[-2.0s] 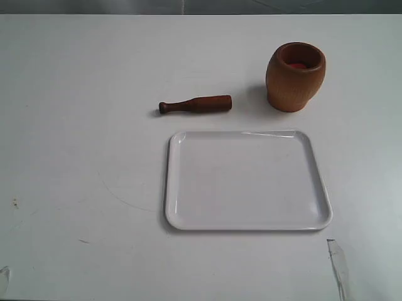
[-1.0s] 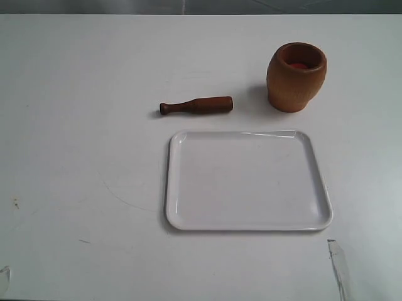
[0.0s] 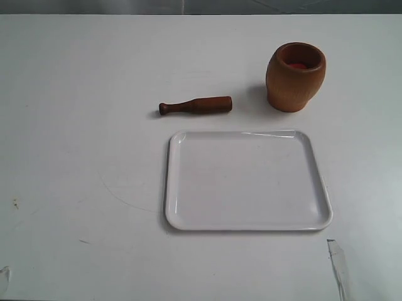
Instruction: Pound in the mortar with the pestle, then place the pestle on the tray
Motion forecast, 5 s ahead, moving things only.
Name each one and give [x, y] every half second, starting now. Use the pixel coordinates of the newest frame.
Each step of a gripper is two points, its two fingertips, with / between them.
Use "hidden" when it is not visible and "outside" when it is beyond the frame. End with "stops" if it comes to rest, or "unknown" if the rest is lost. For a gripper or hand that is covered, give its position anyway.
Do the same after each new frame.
brown wooden pestle: [198, 105] [198, 105] [198, 105] [198, 105] [198, 105] [198, 105] [198, 105] [198, 105] [198, 105] [202, 105] [200, 28]
robot's right gripper: outside outside outside outside outside [237, 24]/[237, 24] [187, 92]/[187, 92] [170, 113]/[175, 89] [177, 123]/[181, 102] [183, 114]/[184, 104] [165, 19]/[171, 7]

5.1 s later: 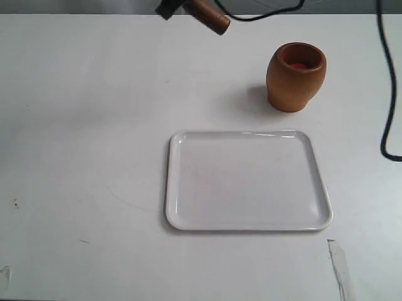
brown wooden pestle: [200, 9] hidden hidden [307, 23] [306, 39] [323, 1] [303, 41] [315, 11] [313, 18] [305, 34] [314, 15]
robot's right gripper: outside outside outside outside [299, 23]/[311, 20] outside [296, 24]/[308, 20] outside outside [297, 17]/[309, 12] outside

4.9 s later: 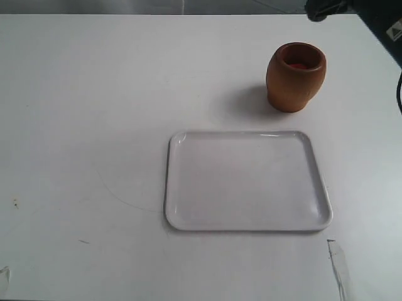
brown wooden pestle: [317, 9] [302, 40] [290, 6] [269, 98] [257, 168] [263, 177] stops
robot's right gripper: outside [295, 25]/[307, 20] outside [240, 83]/[249, 74] [230, 154]/[238, 148] [236, 165]/[244, 158] [230, 129]/[246, 118] [255, 7]/[255, 7] [332, 75]/[332, 75] [328, 112]/[328, 112] outside

